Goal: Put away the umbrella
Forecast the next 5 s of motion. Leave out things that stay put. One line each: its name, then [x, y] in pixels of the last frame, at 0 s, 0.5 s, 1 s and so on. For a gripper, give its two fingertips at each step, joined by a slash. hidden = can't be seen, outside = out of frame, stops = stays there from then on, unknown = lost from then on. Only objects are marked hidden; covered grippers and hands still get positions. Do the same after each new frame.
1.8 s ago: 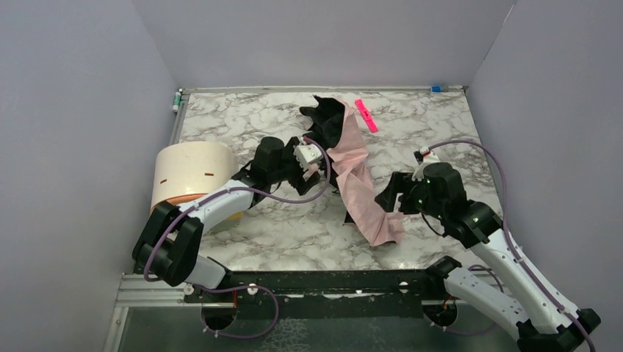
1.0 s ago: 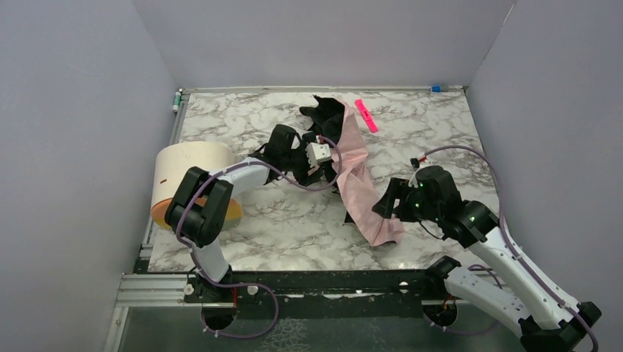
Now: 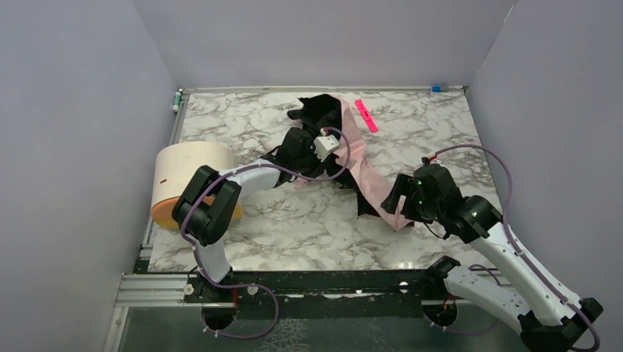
pink and black umbrella: [347, 156] [339, 146] [339, 146] [339, 145] [339, 144] [337, 142] [336, 140] [331, 137] [333, 138] [337, 142] [337, 143]
robot's right gripper: [384, 204]/[407, 210] [381, 212]/[404, 217] [382, 203]/[406, 209] [374, 202]/[396, 204] [366, 204]/[389, 204] [355, 201]/[377, 202] [347, 195]/[366, 196] [320, 188]/[338, 191] [313, 183]/[329, 188] [340, 201]/[355, 202] [376, 212]/[376, 212]

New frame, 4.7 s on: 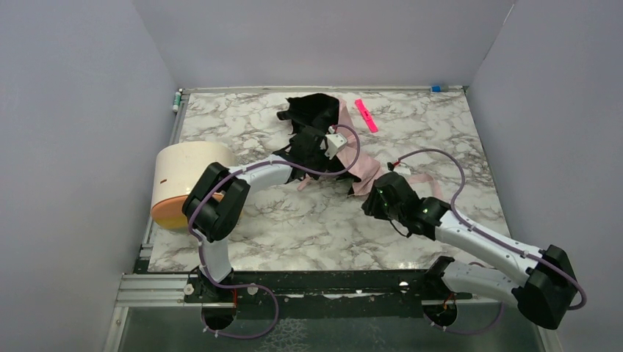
pink and black umbrella: [339, 144] [336, 142] [333, 140] [333, 142] [335, 145] [338, 148] [346, 163] [344, 171] stops
robot's left gripper: [321, 166]/[325, 170] [321, 166]/[325, 170] [321, 166]/[325, 170] [323, 167]/[327, 171] [324, 168]/[327, 172] [323, 170]/[326, 175] [319, 177]/[321, 183] [311, 176]/[311, 181] stops
robot's right gripper: [364, 205]/[373, 207] [373, 209]/[373, 209] [358, 193]/[358, 193] [338, 179]/[338, 179] [324, 178]/[324, 178] [341, 198]/[345, 198] [370, 190]/[384, 191] [365, 211]/[381, 210] [365, 217]/[378, 217] [357, 227]/[372, 227] [344, 234]/[356, 234]

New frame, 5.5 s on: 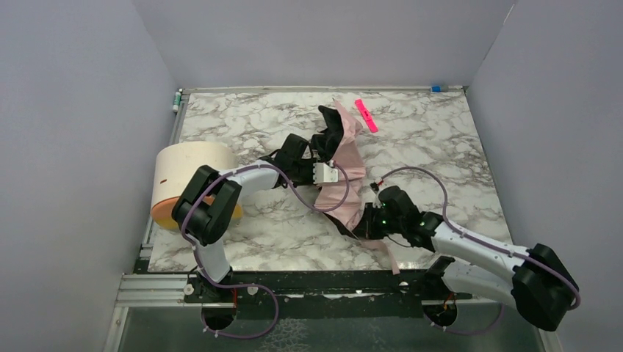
pink and black umbrella: [343, 175] [343, 177] [343, 176] [344, 179] [344, 182] [344, 187] [344, 192] [347, 198] stops
robot's left gripper: [314, 174]/[313, 180] [315, 172]/[316, 177] [315, 172]/[316, 177] [315, 171]/[316, 177] [316, 171]/[316, 177] [317, 174]/[317, 179] [320, 177]/[320, 182] [323, 183]/[323, 189] stops
robot's right gripper: [352, 233]/[353, 233] [345, 260]/[345, 260] [326, 248]/[328, 248] [312, 257]/[323, 252] [345, 255]/[370, 249] [347, 211]/[369, 205] [349, 204]/[368, 193] [356, 179]/[375, 165] [359, 186]/[369, 164] [359, 201]/[365, 179] [354, 205]/[360, 185]

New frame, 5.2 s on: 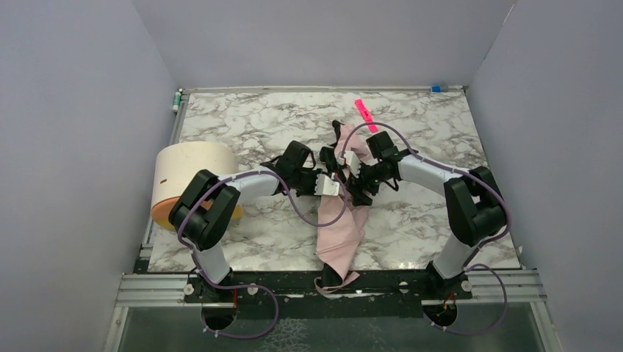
pink and black umbrella: [344, 202] [337, 200] [337, 191] stops
robot's left gripper: [322, 186]/[321, 192] [320, 178]/[320, 193] [294, 134]/[311, 155] [277, 195]/[301, 195] [288, 214]/[310, 214] [291, 228]/[311, 230] [292, 235]/[311, 238] [305, 224]/[323, 227] [296, 207]/[314, 208] [301, 227]/[301, 227] [319, 235]/[319, 235]
robot's right gripper: [353, 204]/[357, 187] [351, 193]/[351, 191] stops

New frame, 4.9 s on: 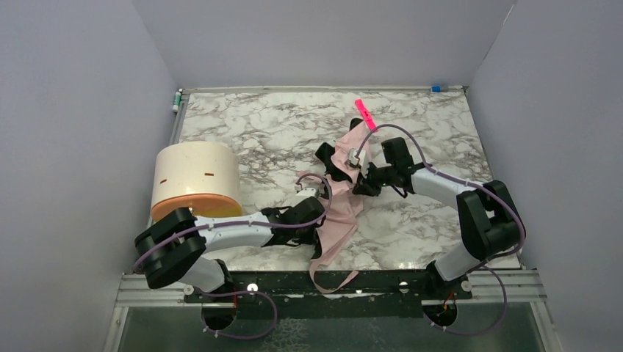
robot's left gripper: [315, 237]/[315, 237] [325, 223]/[325, 223] [320, 200]/[320, 200] [322, 195]/[322, 195] [322, 194]/[322, 194] [322, 195]/[322, 195] [321, 195]/[321, 195] [320, 194]/[320, 194] [314, 196]/[314, 196] [304, 201]/[304, 201] [296, 195]/[304, 194]
robot's right gripper: [353, 191]/[354, 188] [354, 193]/[354, 191] [352, 197]/[352, 195] [350, 198]/[352, 195] [344, 205]/[355, 190] [349, 205]/[363, 188] [341, 211]/[353, 190] [335, 214]/[347, 193] [328, 205]/[339, 186] stops

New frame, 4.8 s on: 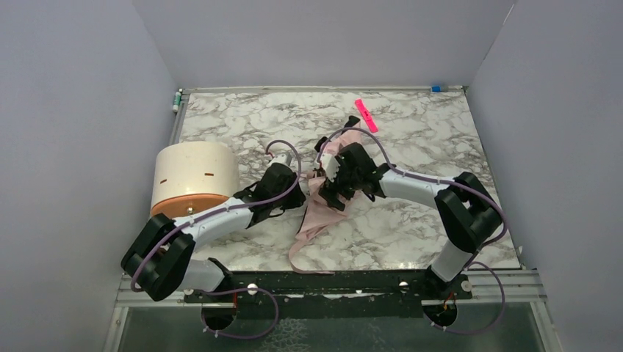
robot's left gripper: [298, 197]/[305, 196] [294, 195]/[302, 195] [309, 210]/[320, 212] [312, 236]/[327, 240] [321, 254]/[321, 254] [336, 252]/[336, 252] [348, 279]/[348, 279] [337, 313]/[337, 313] [327, 288]/[345, 306] [303, 218]/[325, 221] [281, 166]/[304, 167]
robot's right gripper: [329, 205]/[339, 183] [334, 198]/[339, 185] [336, 190]/[337, 187] [335, 190]/[337, 187] [334, 190]/[336, 188] [336, 188]/[338, 186] [336, 188]/[338, 186] [336, 187]/[338, 185] [337, 187]/[339, 185] [338, 187]/[340, 185] [343, 193]/[343, 191]

